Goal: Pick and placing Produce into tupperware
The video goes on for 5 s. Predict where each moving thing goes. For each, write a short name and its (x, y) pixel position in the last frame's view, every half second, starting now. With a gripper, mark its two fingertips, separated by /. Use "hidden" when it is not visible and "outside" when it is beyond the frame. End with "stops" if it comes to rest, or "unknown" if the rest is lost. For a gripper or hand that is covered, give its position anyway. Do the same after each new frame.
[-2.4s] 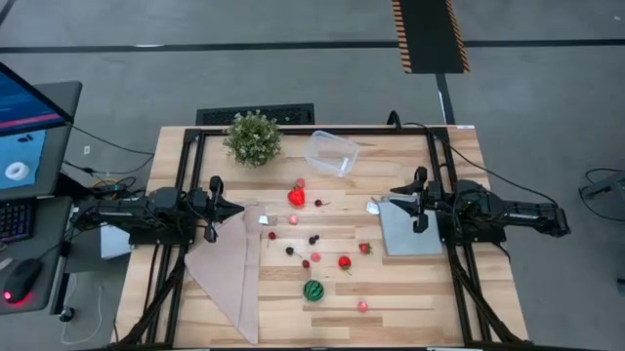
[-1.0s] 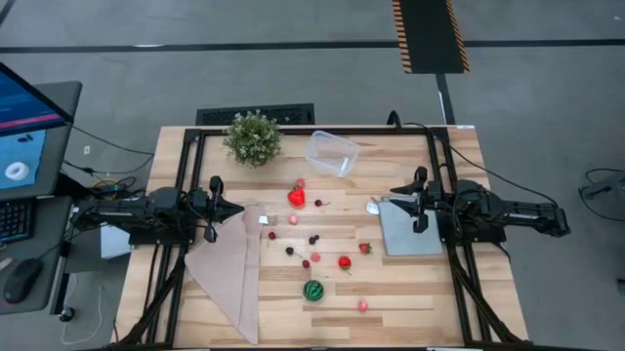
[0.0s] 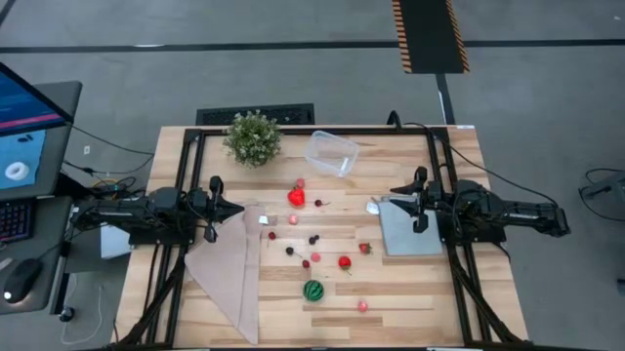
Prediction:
robot's right gripper: (389, 200)/(390, 190) (389, 200)/(390, 190) (395, 192)/(394, 184) (388, 200)/(387, 193) (375, 216)/(376, 209) (372, 239)/(376, 234) (371, 252)/(377, 248) (368, 258)/(374, 254) stops

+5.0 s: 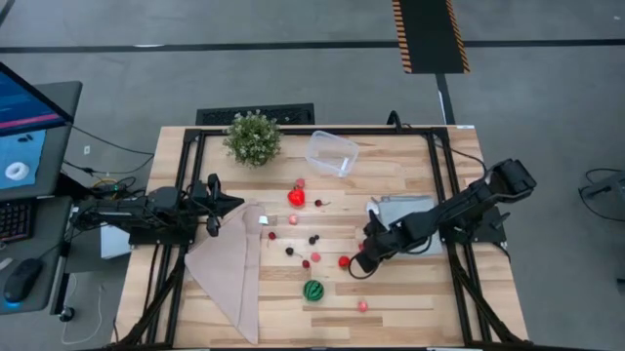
small strawberry: (364, 248) (361, 245) (357, 241) (346, 223) (336, 199) (339, 166) (336, 160) hidden hidden (341, 168) (341, 168)
robot's right gripper: (369, 257)/(372, 255) (367, 254)/(368, 254) (364, 248)/(364, 248) (349, 236)/(349, 236) (339, 202)/(339, 202) (342, 167)/(342, 166) (342, 158)/(344, 157) (337, 175)/(338, 174) (345, 220)/(347, 218) (342, 258)/(350, 249) (343, 276)/(352, 268)

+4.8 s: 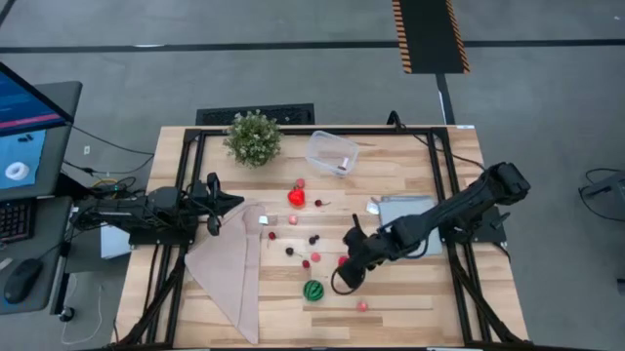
round red strawberry: (345, 262) (345, 262) (345, 262) (343, 259) (338, 253) hidden hidden (330, 153) (330, 144) hidden (346, 160)
robot's right gripper: (342, 273)/(351, 264) (344, 278)/(353, 270) (345, 279)/(351, 273) (346, 276)/(349, 274) (343, 264)/(343, 264) (339, 235)/(339, 235) (340, 188)/(340, 188) (344, 153)/(345, 153) (342, 151)/(343, 151) stops

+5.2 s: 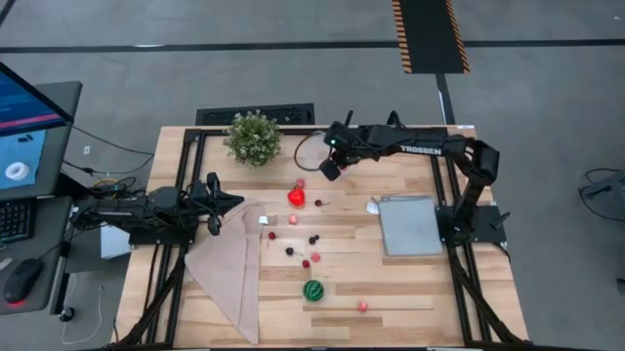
dark red cherry: (271, 236) (271, 236) (271, 236) (271, 236) (271, 236) (271, 236) (271, 236) (271, 236) (272, 236) (273, 237) (287, 233)
robot's left gripper: (244, 199)/(244, 199) (244, 196)/(244, 198) (248, 199)/(250, 205) (252, 212)/(254, 217) (267, 234)/(270, 242) (264, 237)/(270, 244) (266, 239)/(271, 245) (266, 237)/(272, 244) (265, 236)/(270, 242) (269, 240)/(270, 241) (278, 239)/(278, 239)
robot's right gripper: (335, 160)/(338, 158) (327, 181)/(329, 178) (343, 207)/(345, 203) (347, 225)/(350, 222) (353, 222)/(356, 219) (353, 244)/(356, 241) (353, 251)/(356, 248) stops

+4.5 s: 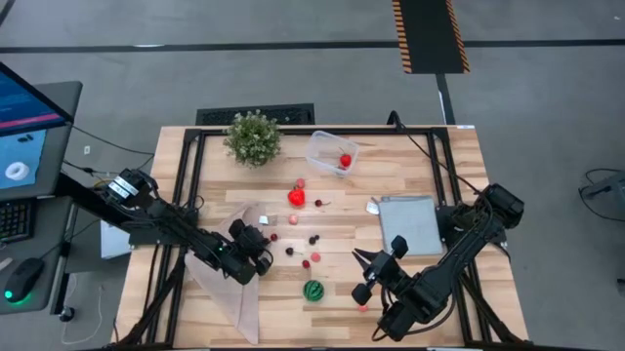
dark red cherry: (273, 237) (287, 233) (304, 218) (319, 180) (322, 149) (326, 148) (331, 155) stops
robot's left gripper: (269, 240)/(270, 241) (278, 239)/(278, 239) (302, 222)/(302, 222) (316, 181)/(316, 181) (312, 142)/(312, 142) (320, 149)/(320, 149) (324, 151)/(327, 155) (320, 181)/(321, 187) (287, 216)/(286, 223) (277, 235)/(275, 242) (273, 242)/(272, 250)
robot's right gripper: (353, 252)/(355, 249) (353, 252)/(355, 249) (353, 252)/(355, 249) (355, 247)/(358, 244) (365, 249)/(368, 246) (364, 248)/(366, 245) (364, 249)/(367, 246) (362, 254)/(365, 251) (357, 256)/(360, 253) (363, 272)/(365, 269) (359, 299)/(363, 294)

